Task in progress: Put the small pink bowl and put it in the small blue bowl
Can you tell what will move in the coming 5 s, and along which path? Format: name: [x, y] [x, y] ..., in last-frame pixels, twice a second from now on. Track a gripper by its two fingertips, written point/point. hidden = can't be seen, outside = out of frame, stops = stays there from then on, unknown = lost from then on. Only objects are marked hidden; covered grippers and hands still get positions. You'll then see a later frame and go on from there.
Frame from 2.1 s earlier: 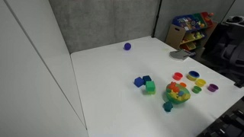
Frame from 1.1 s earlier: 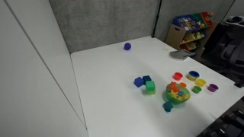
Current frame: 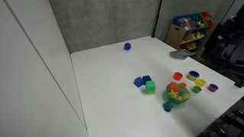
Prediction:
small pink bowl: [178, 76] [178, 76] [178, 76] [178, 76] [178, 76] [178, 76] [178, 76] [178, 76] [178, 75] [179, 74] [186, 67]
gripper: [232, 43]/[218, 44] [217, 51]/[205, 53] [208, 59]/[196, 60] [206, 60]/[195, 61] [202, 65]/[191, 66] [198, 69]/[187, 69] [194, 73]/[182, 71] [192, 77]/[181, 74] [187, 79]/[181, 78] [184, 76]/[182, 75] [191, 68]/[189, 68]

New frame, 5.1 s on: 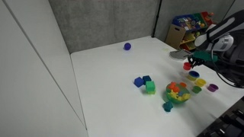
small pink bowl: [187, 66] [198, 69] [199, 70] [198, 71] [196, 71] [196, 71] [195, 74] stops
gripper: [192, 68]/[191, 68] [203, 71]/[202, 70] [205, 72]/[203, 72] [203, 73]/[202, 73] [200, 73]/[199, 72] [200, 74]/[199, 73] [202, 74]/[197, 72] [204, 69]/[193, 66] [202, 65]/[190, 63] [207, 60]/[193, 60] [221, 54]/[205, 56]

